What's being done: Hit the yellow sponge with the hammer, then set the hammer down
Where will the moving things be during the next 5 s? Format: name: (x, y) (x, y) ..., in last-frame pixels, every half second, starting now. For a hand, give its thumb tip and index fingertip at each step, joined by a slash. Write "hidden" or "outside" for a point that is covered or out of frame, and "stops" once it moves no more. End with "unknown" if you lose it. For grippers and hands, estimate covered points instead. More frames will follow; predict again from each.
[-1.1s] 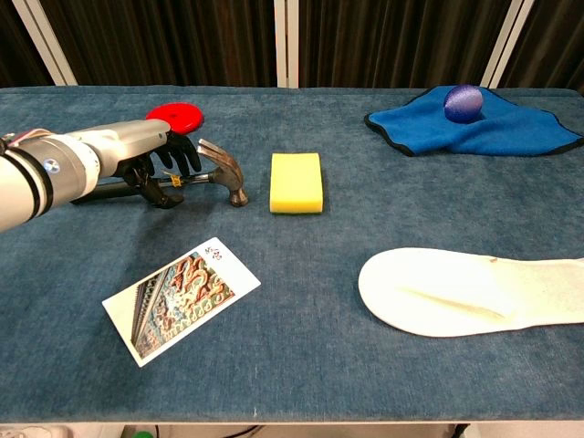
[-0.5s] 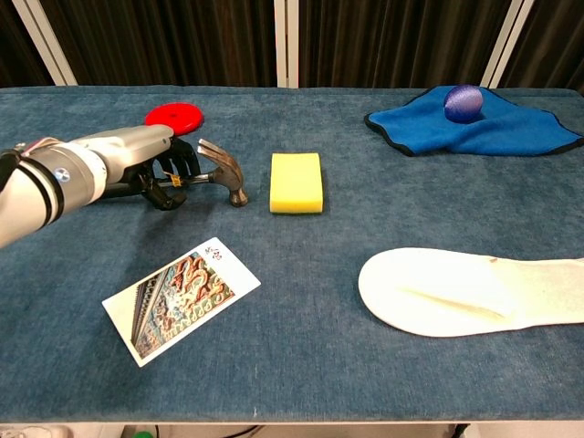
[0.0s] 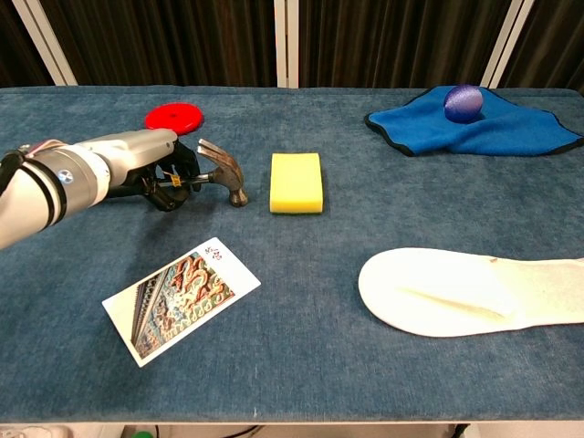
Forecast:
claw hammer with black handle: (169, 182) (169, 180) (169, 179) (172, 168) (179, 135) (213, 101) (219, 135) (222, 137) (200, 149) (149, 132) (131, 171)
five-fingered robot hand: (186, 193)/(197, 189) (184, 190)/(195, 192) (181, 187)/(193, 195) (183, 175)/(197, 185) (189, 142)/(205, 152) (225, 106)/(242, 116) (235, 143)/(249, 152) (236, 144)/(251, 154) (213, 157)/(227, 166) (162, 139)/(178, 147) (137, 143)/(151, 97)

